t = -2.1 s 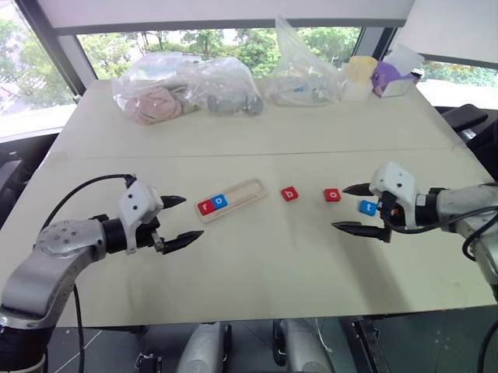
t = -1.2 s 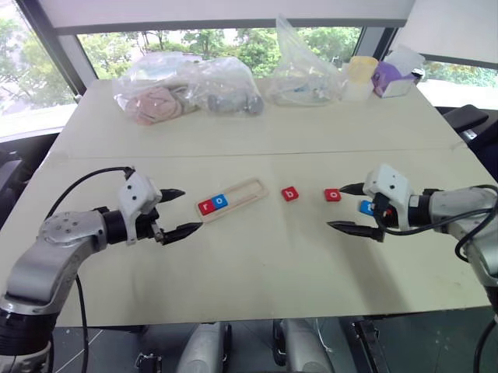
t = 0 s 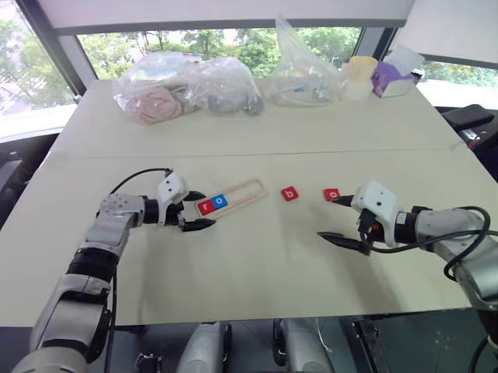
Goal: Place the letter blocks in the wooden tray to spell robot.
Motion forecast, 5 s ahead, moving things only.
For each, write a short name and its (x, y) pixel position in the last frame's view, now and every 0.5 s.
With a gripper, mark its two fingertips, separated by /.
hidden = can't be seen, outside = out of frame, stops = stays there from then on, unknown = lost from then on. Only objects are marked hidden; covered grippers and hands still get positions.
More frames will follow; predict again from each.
wooden tray: (231, 200) (233, 202) (235, 205) (248, 218) (268, 239) (266, 238) (264, 237) (261, 238) stops
red letter r block: (205, 207) (210, 207) (215, 208) (227, 219) (245, 236) (243, 235) (241, 234) (237, 234) (235, 234) (232, 234) (230, 235)
blue letter o block: (219, 201) (228, 201) (238, 201) (252, 214) (273, 235) (271, 235) (268, 234) (262, 234) (255, 235) (249, 235) (246, 235)
left gripper: (206, 196)/(216, 221) (208, 197)/(217, 222) (209, 199)/(217, 224) (221, 210)/(227, 236) (241, 225)/(243, 254) (233, 221)/(237, 252) (223, 215)/(231, 250) (217, 208)/(227, 244) (211, 204)/(224, 240) (206, 200)/(220, 236) (206, 201)/(220, 236)
right gripper: (330, 200)/(316, 232) (330, 200)/(316, 232) (330, 199)/(316, 232) (330, 200)/(316, 233) (330, 202)/(316, 235) (315, 203)/(303, 235) (296, 203)/(286, 236) (285, 202)/(277, 235) (277, 198)/(269, 232) (269, 194)/(262, 228) (287, 174)/(268, 198)

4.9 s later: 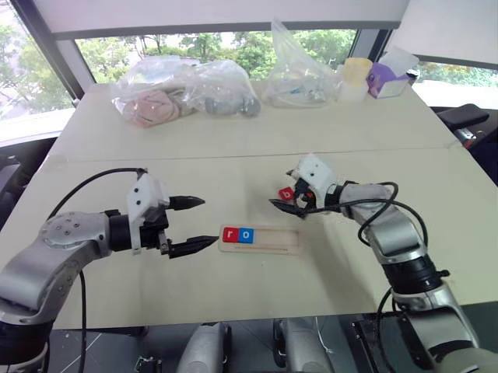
red letter b block: (286, 194) (286, 194) (282, 194) (309, 206) (334, 233) (334, 233) (335, 234) (326, 228) (317, 222) (265, 225) (265, 233)
left gripper: (205, 201)/(219, 236) (207, 200)/(220, 235) (207, 201)/(219, 238) (214, 202)/(225, 240) (220, 200)/(229, 239) (219, 200)/(228, 238) (217, 203)/(227, 239) (215, 203)/(225, 240) (213, 203)/(223, 241) (213, 204)/(225, 242) (213, 207)/(225, 245)
right gripper: (286, 173)/(268, 200) (291, 176)/(271, 193) (286, 188)/(272, 199) (314, 200)/(300, 207) (339, 228)/(326, 234) (339, 222)/(331, 243) (335, 214)/(333, 247) (326, 213)/(323, 238) (316, 213)/(314, 229) (263, 215)/(261, 232) (262, 223)/(260, 241)

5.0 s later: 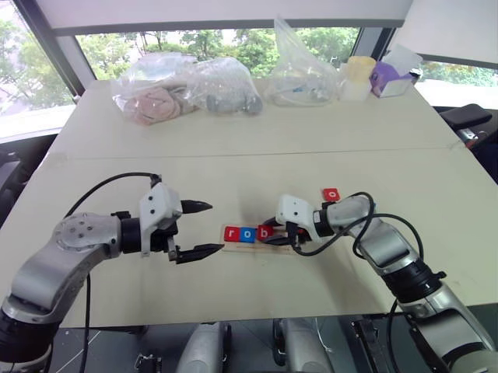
red letter o block: (331, 194) (331, 194) (331, 194) (331, 194) (331, 194) (328, 194) (323, 200) (338, 241) stops
left gripper: (213, 207)/(225, 245) (214, 205)/(226, 243) (214, 206)/(226, 245) (214, 206)/(226, 245) (214, 206)/(226, 245) (217, 207)/(228, 246) (219, 207)/(229, 246) (224, 203)/(234, 242) stops
right gripper: (262, 223)/(260, 241) (261, 224)/(259, 242) (261, 223)/(258, 244) (264, 210)/(259, 242) (330, 168)/(310, 185) (331, 186)/(314, 196) (328, 194)/(315, 201) (335, 232)/(335, 250) (333, 226)/(335, 244) (332, 228)/(334, 246) (336, 218)/(335, 245)

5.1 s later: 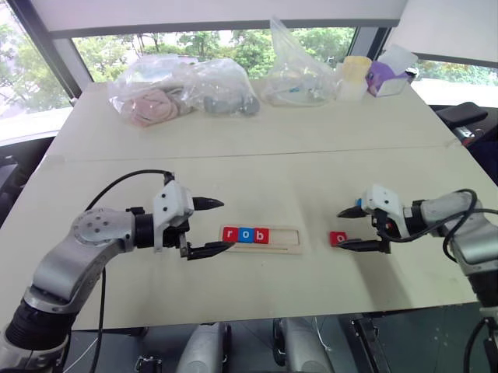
red letter o block: (338, 239) (340, 240) (335, 235) (303, 226) (280, 236) stops
right gripper: (336, 216)/(335, 245) (335, 226)/(333, 254) (329, 226)/(329, 244) (298, 216)/(298, 235) (275, 226)/(276, 245) (273, 226)/(273, 243) (273, 225)/(273, 242) (273, 225)/(273, 242) (274, 223)/(274, 242) (277, 211)/(278, 242) (281, 212)/(281, 245)

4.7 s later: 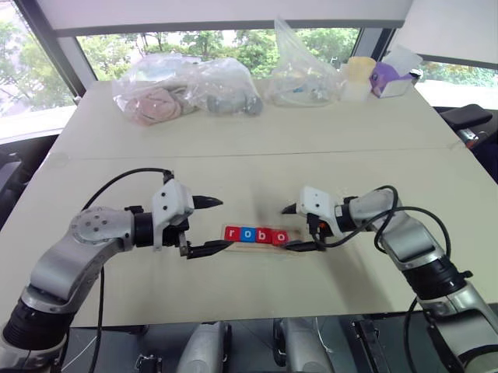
blue letter t block: hidden hidden hidden (366, 206) (364, 206) (361, 204) (349, 223) (341, 237) (342, 237) (343, 238) (334, 238)
right gripper: (280, 213)/(282, 246) (282, 211)/(280, 244) (283, 205)/(281, 238) (342, 181)/(321, 200) (370, 194)/(342, 202) (368, 200)/(347, 205) (355, 219)/(340, 224) (349, 227)/(322, 238) (347, 226)/(328, 252) (345, 223)/(341, 256) (334, 225)/(333, 249)

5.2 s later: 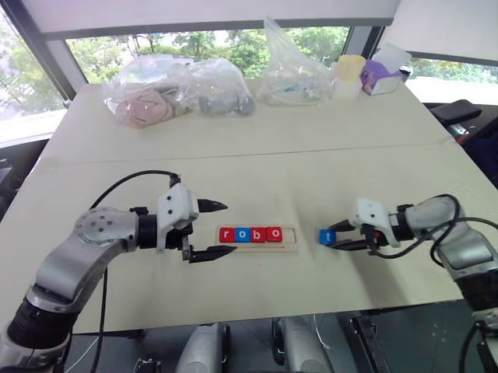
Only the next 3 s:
blue letter t block: (328, 237) (297, 238) (295, 235) (293, 235) (290, 237) stops
right gripper: (327, 228)/(326, 246) (298, 228)/(296, 246) (295, 225)/(295, 243) (293, 226)/(293, 244) (289, 227)/(290, 246) (287, 225)/(288, 246) (286, 219)/(289, 254)

